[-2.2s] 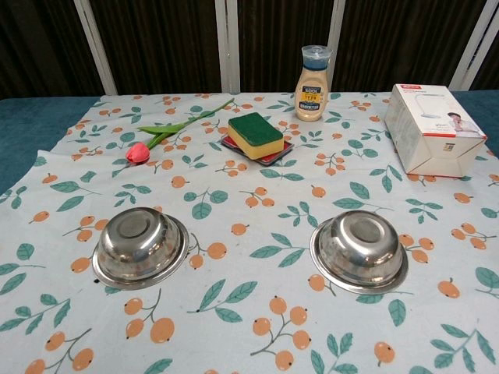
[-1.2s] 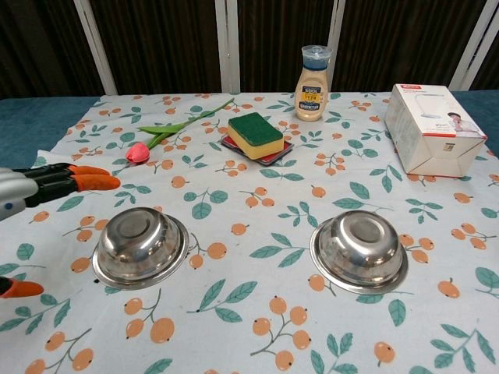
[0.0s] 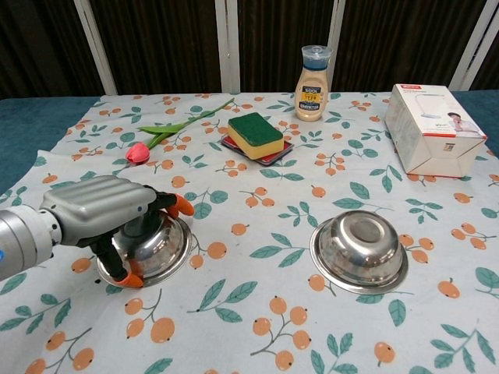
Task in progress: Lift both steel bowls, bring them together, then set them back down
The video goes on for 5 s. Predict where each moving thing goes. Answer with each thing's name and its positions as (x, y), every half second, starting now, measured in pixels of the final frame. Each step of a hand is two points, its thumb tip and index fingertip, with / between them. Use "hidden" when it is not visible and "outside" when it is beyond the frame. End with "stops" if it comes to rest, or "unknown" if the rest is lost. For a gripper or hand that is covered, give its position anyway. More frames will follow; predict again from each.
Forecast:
steel bowl: (144, 246) (146, 234) (139, 169) (120, 103) (115, 96) (114, 100) (114, 105) (115, 105) (132, 78) (183, 61) (245, 70)
steel bowl: (359, 252) (359, 252) (359, 252) (359, 252) (359, 252) (359, 252) (362, 258) (363, 251) (356, 192) (350, 111) (338, 76)
left robot hand: (143, 284)/(193, 213) (146, 272)/(188, 214) (135, 207)/(180, 140) (120, 140)/(159, 68) (118, 131)/(153, 61) (116, 136)/(150, 69) (116, 140)/(150, 75) (117, 139)/(151, 73) (135, 117)/(166, 37) (187, 107)/(216, 7) (249, 120)/(282, 11)
right robot hand: outside outside outside (467, 257)/(440, 166) (398, 280)/(338, 196) (387, 290)/(327, 209) (383, 290)/(332, 218) (385, 284)/(333, 211) (373, 226)/(337, 149) (361, 117)/(343, 81) (352, 46)/(335, 59)

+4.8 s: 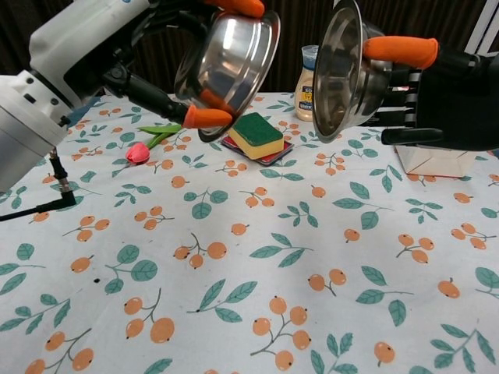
steel bowl: (228, 72) (269, 67) (280, 63) (261, 58) (284, 66) (294, 72) (265, 56) (209, 105) (153, 201) (137, 237) (140, 244)
steel bowl: (349, 72) (325, 82) (328, 84) (336, 84) (321, 83) (326, 83) (357, 80) (383, 123) (395, 206) (376, 251) (355, 269)
left robot hand: (232, 118)/(263, 13) (274, 121)/(307, 6) (285, 117)/(320, 1) (264, 114)/(298, 0) (288, 119)/(321, 1) (294, 127)/(337, 3) (269, 106)/(295, 0) (205, 145)/(249, 59) (142, 234)/(194, 171) (129, 269)/(197, 182) (136, 270)/(202, 182)
right robot hand: (363, 48)/(345, 56) (338, 45)/(324, 63) (340, 51)/(326, 67) (349, 57)/(334, 70) (331, 50)/(318, 67) (340, 47)/(323, 66) (370, 58)/(355, 66) (392, 144)/(372, 85) (423, 235)/(364, 169) (411, 275)/(340, 218) (398, 300)/(327, 218)

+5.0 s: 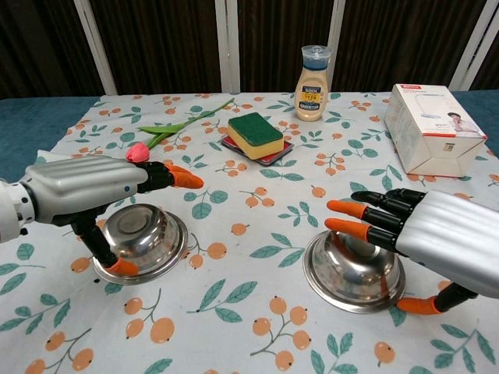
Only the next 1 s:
left robot hand: (138, 271)/(203, 184) (106, 260)/(181, 155) outside
right robot hand: (396, 304)/(324, 223) (423, 252)/(360, 154) outside

